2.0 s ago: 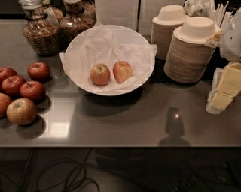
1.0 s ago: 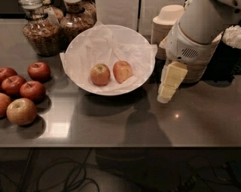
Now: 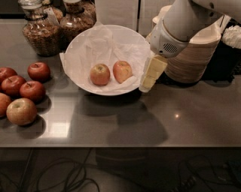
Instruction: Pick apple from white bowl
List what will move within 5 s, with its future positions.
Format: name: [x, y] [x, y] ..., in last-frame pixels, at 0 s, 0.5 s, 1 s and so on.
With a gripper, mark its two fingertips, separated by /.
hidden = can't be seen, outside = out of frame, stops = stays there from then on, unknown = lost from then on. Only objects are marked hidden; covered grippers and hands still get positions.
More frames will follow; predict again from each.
yellow-fingered robot gripper: [143, 90]/[146, 40] [132, 85]/[133, 38] [121, 80]/[121, 35] [112, 78]/[110, 35] [107, 84]/[103, 42] [104, 88]/[98, 47] [104, 89]/[98, 49] [99, 85]/[95, 58] [97, 81]/[95, 63] [97, 81]/[95, 63] [98, 79]/[95, 61]

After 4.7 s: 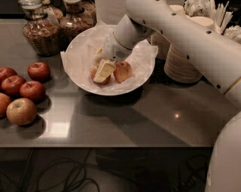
red-yellow apple: [101, 74] [99, 72] [101, 70] [104, 69] [106, 68] stops
yellow-fingered robot gripper: [97, 81]/[95, 63] [98, 78]/[95, 60] [98, 61]/[95, 50] [98, 46]/[95, 42] [98, 46]/[95, 42] [101, 52]/[98, 47] [106, 64]/[107, 42] [109, 74]/[116, 34] [105, 75]/[117, 38] [102, 77]/[116, 42] [101, 81]/[114, 47]

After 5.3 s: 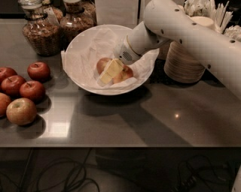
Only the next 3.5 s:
red-yellow apple: [106, 68] [106, 69] [104, 71] [104, 71] [103, 68] [102, 59] [104, 49] [107, 45]
yellow-fingered robot gripper: [101, 84]/[115, 49] [101, 83]/[109, 55] [99, 80]/[105, 60] [99, 79]/[105, 59] [99, 77]/[104, 57] [99, 69]/[103, 47] [102, 61]/[103, 37] [106, 58]/[106, 30]

